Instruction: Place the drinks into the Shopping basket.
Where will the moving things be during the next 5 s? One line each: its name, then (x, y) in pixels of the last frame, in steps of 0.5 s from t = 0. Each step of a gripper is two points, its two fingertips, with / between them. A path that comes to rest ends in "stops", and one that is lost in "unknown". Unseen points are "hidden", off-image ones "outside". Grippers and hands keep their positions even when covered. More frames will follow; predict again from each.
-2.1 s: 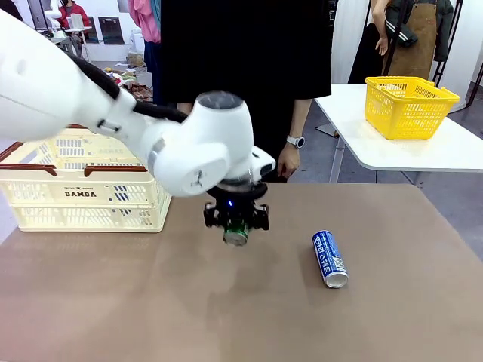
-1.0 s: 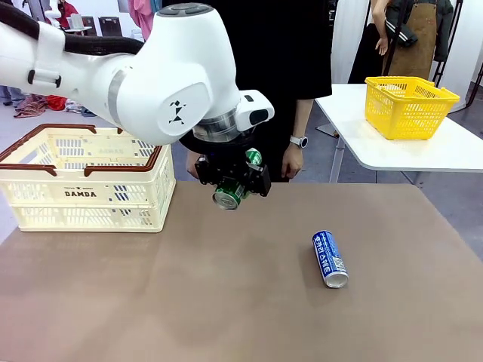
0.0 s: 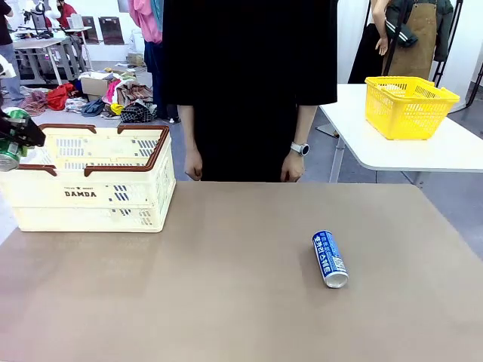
green drink can: (12, 140) (23, 143) (35, 143) (47, 142) (62, 148) (75, 172) (83, 184) (89, 199) (90, 206) stops
robot's left gripper: (31, 158)/(13, 160) (44, 163)/(27, 164) (52, 158)/(37, 158) (60, 146)/(46, 146) (74, 166)/(61, 165) (84, 189)/(71, 188) (92, 198)/(80, 197) (96, 196)/(75, 195) (95, 190)/(66, 188) (81, 141)/(49, 142) (61, 70)/(38, 95)

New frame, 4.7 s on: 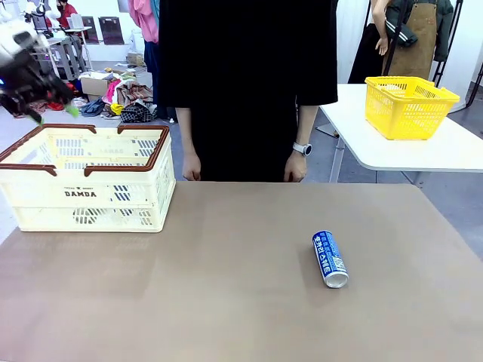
robot's left gripper: (74, 111)/(43, 119) (43, 54)/(37, 93) outside/(10, 148) outside/(12, 160) stops
robot's right gripper: outside outside outside outside outside outside outside/(461, 168) (418, 212)/(369, 208) (402, 201)/(356, 205) (371, 227)/(330, 229) (354, 260)/(317, 257)

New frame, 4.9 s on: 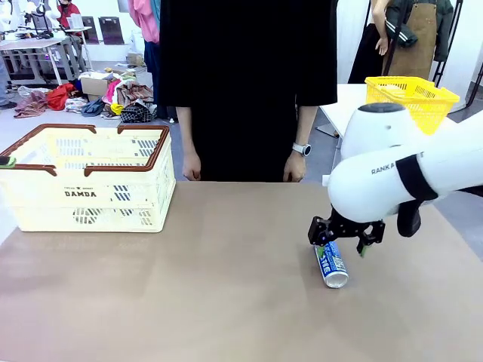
blue drink can: (330, 259) (330, 259) (332, 257) (333, 257) (337, 233) (331, 212) (278, 225) (226, 237) (186, 248) (193, 253) (200, 256)
robot's right gripper: (357, 256)/(319, 255) (349, 269)/(313, 265) (341, 270)/(318, 267) (337, 273)/(322, 272) (340, 264)/(325, 262) (320, 229)/(302, 227) (212, 238)/(196, 234) (186, 275)/(169, 272) (187, 269)/(171, 267) (196, 278)/(181, 276) (205, 273)/(190, 272)

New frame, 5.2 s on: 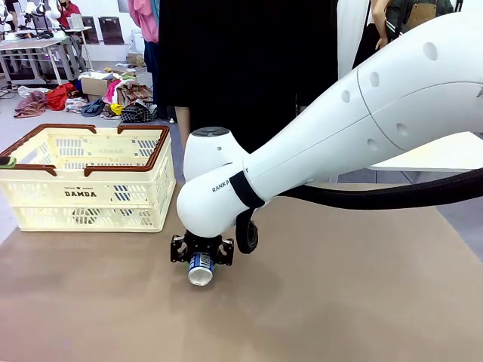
robot's left gripper: outside/(12, 160) outside/(12, 160) outside/(12, 160) outside/(12, 160) outside/(12, 160) outside/(12, 160) outside/(12, 160) outside/(12, 160) (42, 135)/(42, 174) (188, 218)/(161, 228) (200, 220)/(173, 229)
robot's right gripper: (209, 275)/(192, 273) (217, 271)/(184, 268) (234, 248)/(195, 244) (341, 233)/(298, 217) (438, 205)/(435, 161) (480, 215)/outside (476, 210)/outside stops

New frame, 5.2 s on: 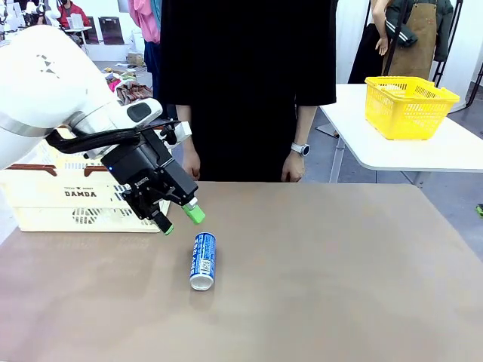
blue drink can: (203, 261) (203, 261) (203, 261) (203, 261) (203, 261) (204, 261) (205, 260) (205, 255) (203, 248) (192, 232) (181, 217)
robot's left gripper: (200, 221)/(172, 230) (204, 252)/(160, 258) (211, 244)/(167, 251) (215, 242)/(176, 242) (223, 259)/(187, 259) (223, 270)/(187, 268) (225, 267)/(196, 266) (217, 268)/(200, 268) (212, 252)/(199, 251) (198, 218)/(183, 218) (191, 221)/(175, 220)

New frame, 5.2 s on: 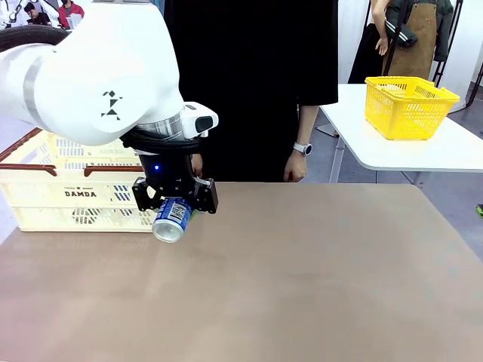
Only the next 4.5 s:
green drink can: (89, 206) (89, 206) (89, 206) (89, 206) (89, 206) (89, 206) (89, 206) (89, 206) (89, 206) (107, 207)
blue drink can: (177, 210) (70, 176) (1, 150) (10, 149) (25, 143) (40, 143) (52, 154) (64, 167) (66, 172) (54, 200)
robot's left gripper: (190, 220)/(174, 219) (80, 171)/(65, 170) (16, 166)/(1, 166) (23, 172)/(8, 172) (45, 151)/(34, 149) (54, 159)/(42, 158) (70, 173)/(59, 173) (75, 182)/(64, 182) (79, 185)/(63, 184) (83, 178)/(53, 176)

